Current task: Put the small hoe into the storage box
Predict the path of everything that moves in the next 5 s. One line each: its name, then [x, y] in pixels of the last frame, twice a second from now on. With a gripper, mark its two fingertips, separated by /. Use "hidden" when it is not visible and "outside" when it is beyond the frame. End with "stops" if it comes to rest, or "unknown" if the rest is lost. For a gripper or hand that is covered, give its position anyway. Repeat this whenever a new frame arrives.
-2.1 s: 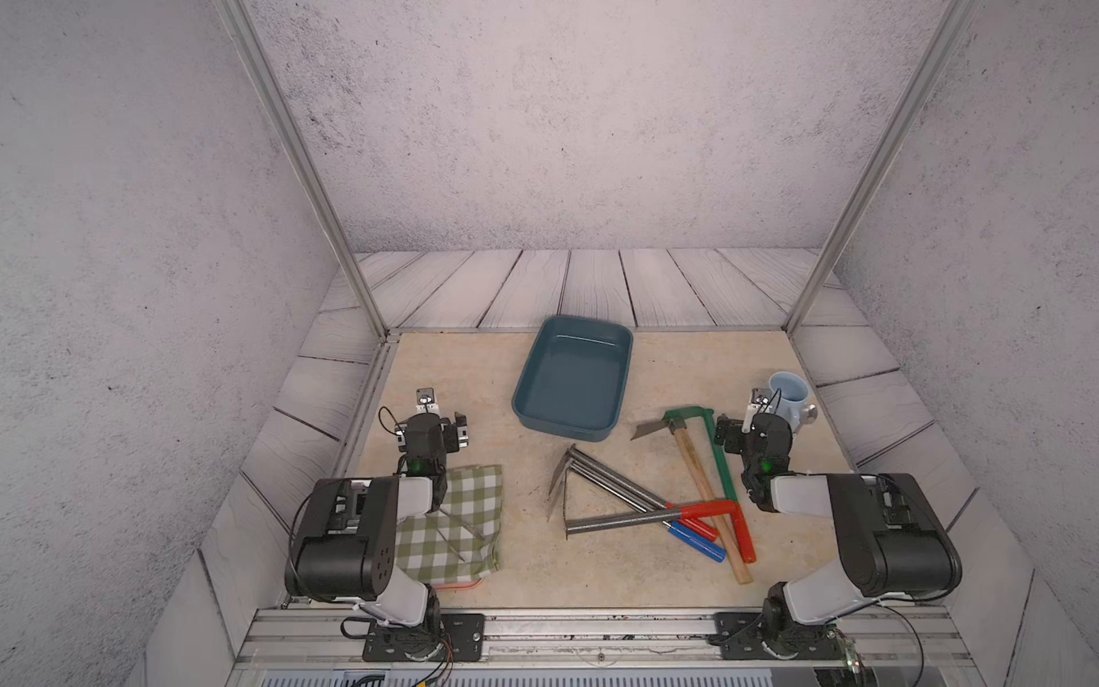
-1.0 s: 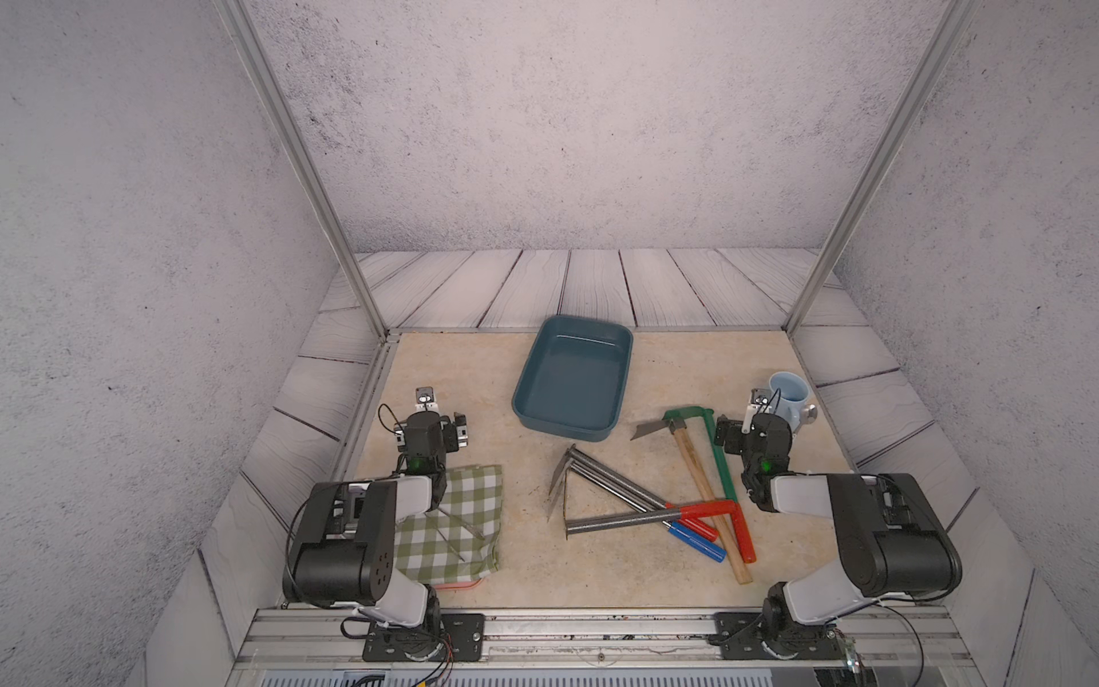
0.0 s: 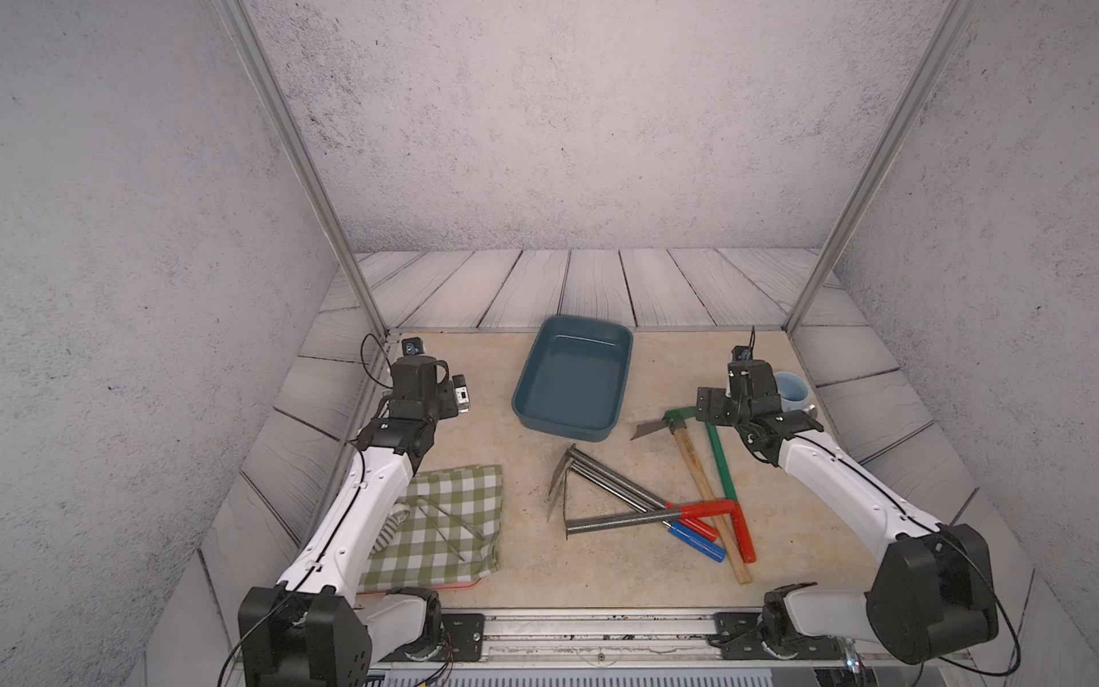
green hoe with red grip: [718, 476] [718, 476] [718, 476] [718, 476] [718, 473] [720, 467] [721, 460] [725, 439] [724, 429] [721, 414] [726, 402]
robot's left gripper: [409, 394]/[457, 384] [434, 405]/[480, 400] [443, 407]/[488, 402] [447, 407]/[490, 403] [451, 410]/[494, 405] [457, 411]/[499, 407] [459, 414]/[501, 410] stops
robot's right gripper: [702, 397]/[749, 401] [697, 411]/[738, 411] [705, 425]/[737, 427] [707, 438]/[730, 441] [709, 441]/[724, 443] [712, 443]/[722, 444] [722, 432]/[732, 433] [730, 402]/[740, 403] [728, 397]/[737, 398] [725, 380]/[734, 381] [731, 366]/[740, 367]

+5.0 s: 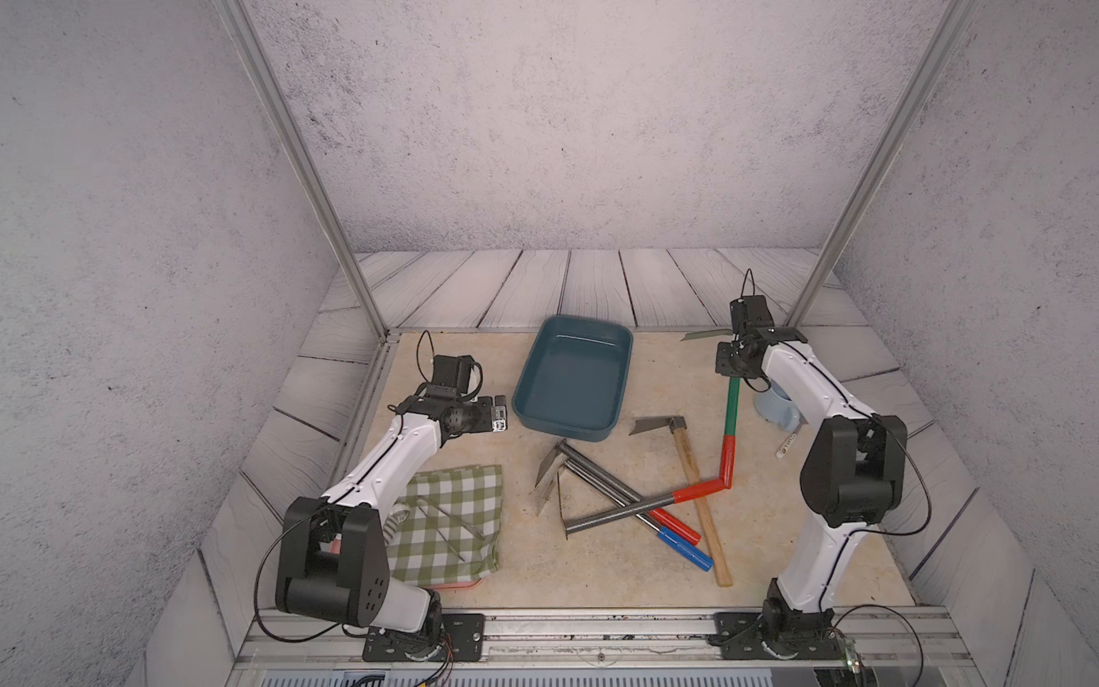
green hoe with red grip: [726, 402] [731, 383] [701, 372] [671, 361] [637, 361] [606, 368] [598, 369] [599, 377] [606, 383] [627, 392] [633, 393]
teal storage box: [574, 378] [574, 378] [574, 378] [574, 378] [574, 378] [574, 378] [574, 378] [575, 378] [579, 380] [596, 381] [603, 383]
robot's right gripper: [731, 366]/[740, 367] [738, 343]/[748, 345] [717, 323]/[727, 324] [676, 318]/[685, 320] [638, 324]/[646, 327] [608, 341]/[614, 345] [596, 345]/[602, 349] [598, 356]/[603, 360] [603, 365]/[609, 369] [623, 376]/[631, 378] [629, 375]/[637, 376]

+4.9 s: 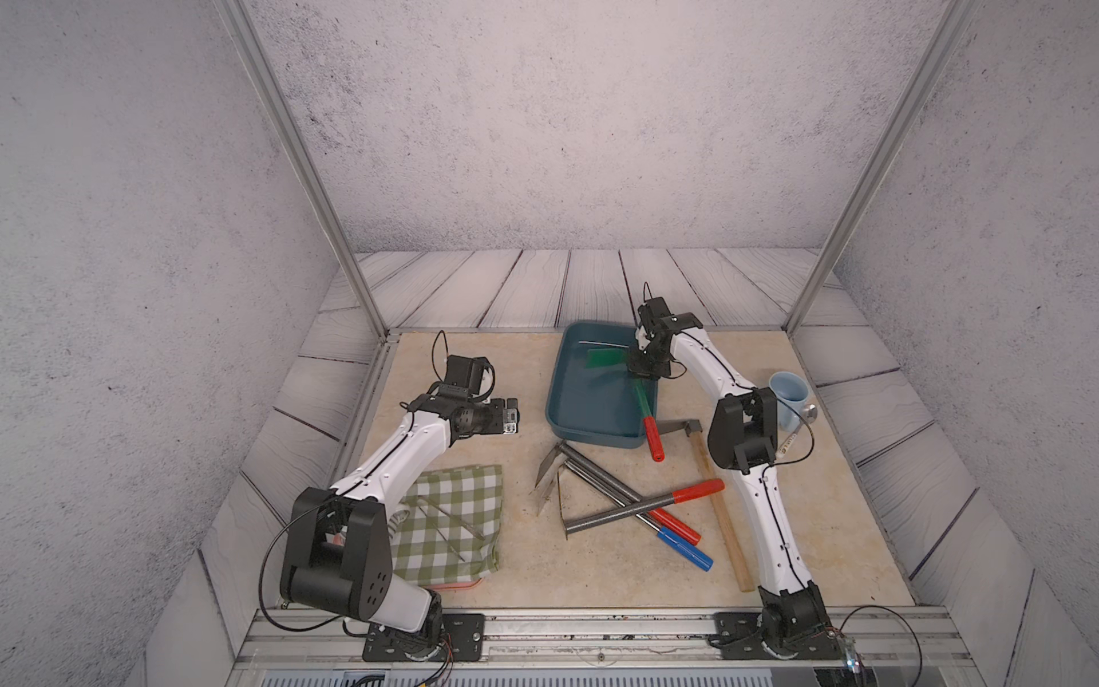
robot's right gripper: [629, 376]/[637, 378] [626, 375]/[633, 376] [621, 375]/[629, 376] [616, 372]/[633, 374] [623, 365]/[643, 366] [626, 408]/[648, 406] [629, 413]/[645, 411] [631, 406]/[639, 405] [624, 393]/[633, 393] [621, 395]/[637, 395] [628, 379]/[653, 378]

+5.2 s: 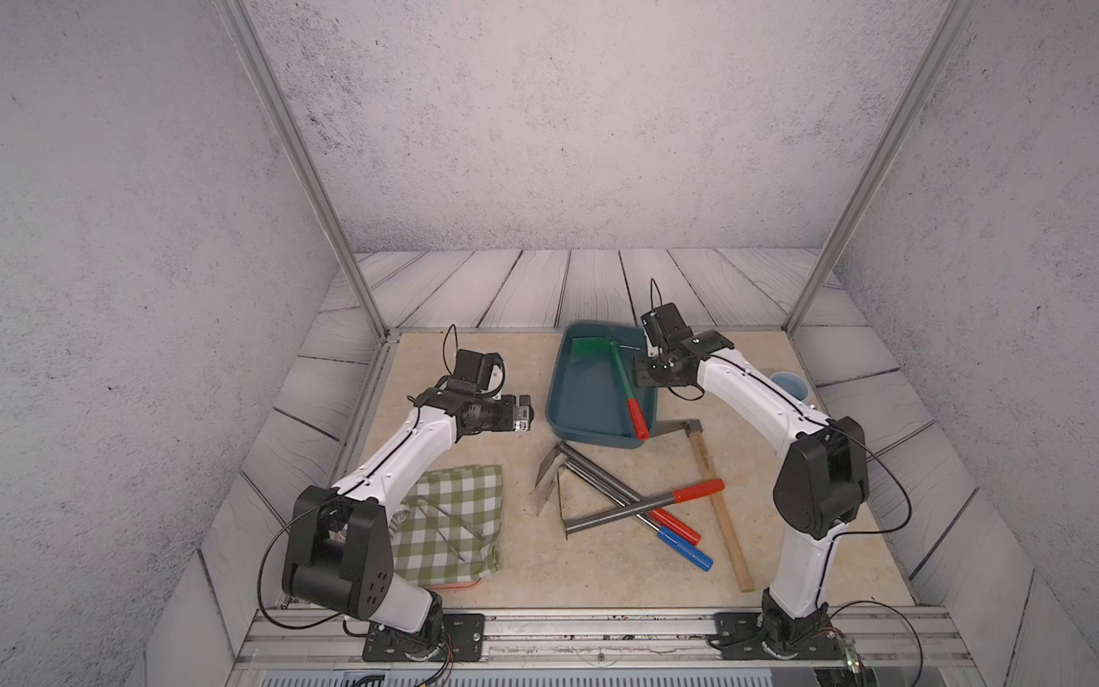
wooden-handled hoe: [711, 493] [711, 493] [711, 493] [711, 493] [711, 493] [711, 493] [711, 493] [703, 486] [706, 468] [715, 447] [724, 426]
robot's right gripper: [634, 377]/[661, 375] [653, 420]/[681, 417] [657, 443]/[685, 437] [680, 450]/[709, 448] [694, 446]/[721, 449] [691, 451]/[714, 454] [692, 456]/[710, 458] [695, 452]/[706, 453] [703, 433]/[714, 434] [715, 417]/[726, 419] [726, 389]/[737, 391]

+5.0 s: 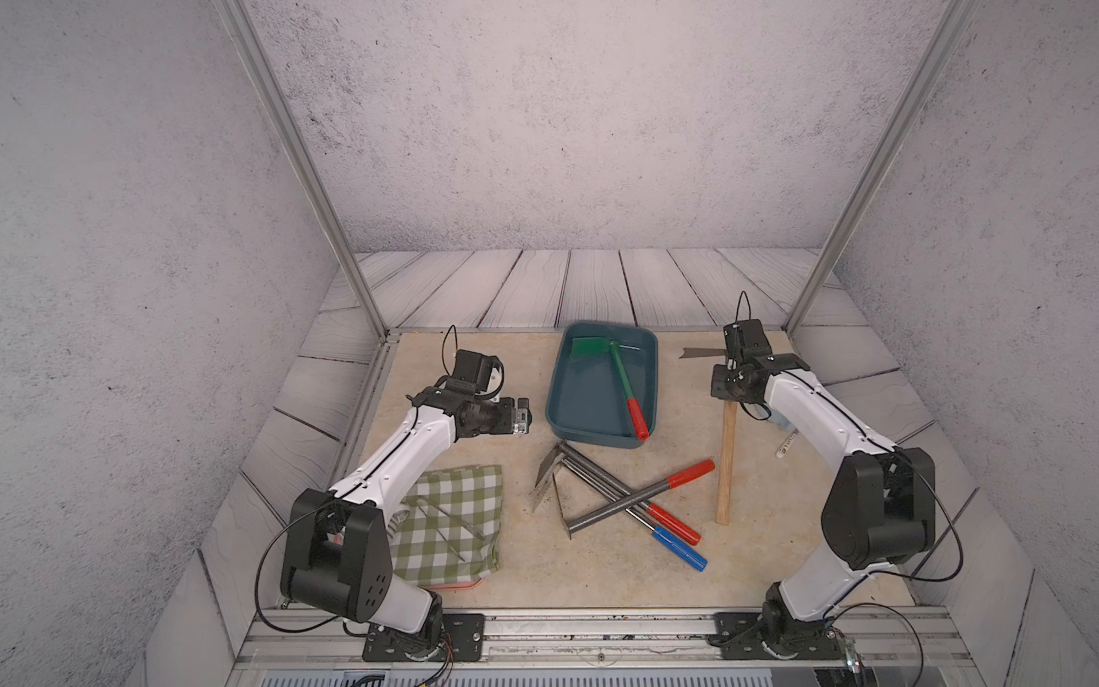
wooden-handled hoe: [725, 424] [718, 397] [678, 385] [656, 380] [642, 379] [640, 383] stops
robot's right gripper: [726, 387]/[737, 389] [716, 356]/[728, 357] [673, 345]/[684, 345] [642, 339]/[653, 339] [632, 348]/[641, 348] [630, 349]/[639, 349] [628, 358]/[637, 358] stops

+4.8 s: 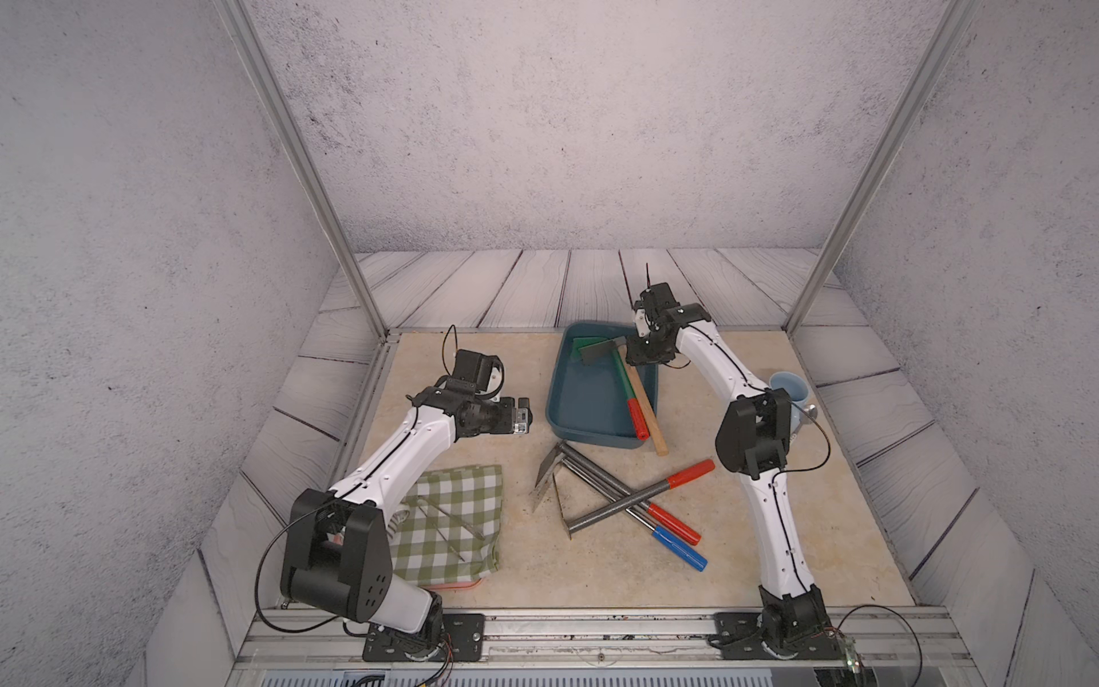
robot's left gripper: [491, 421]/[532, 419] [491, 421]/[532, 419] [491, 421]/[532, 419] [491, 421]/[532, 419] [491, 421]/[532, 419] [492, 422]/[532, 420] [493, 420]/[533, 418] [491, 423]/[531, 410] [491, 424]/[531, 406] [487, 441]/[527, 422] [483, 448]/[524, 428]
robot's right gripper: [626, 361]/[643, 359] [625, 364]/[642, 363] [624, 367]/[639, 366] [623, 375]/[637, 374] [624, 371]/[633, 371] [618, 372]/[636, 371] [635, 343]/[659, 342] [653, 370]/[680, 369] [663, 416]/[692, 413] [650, 468]/[678, 463] [659, 477]/[690, 475]

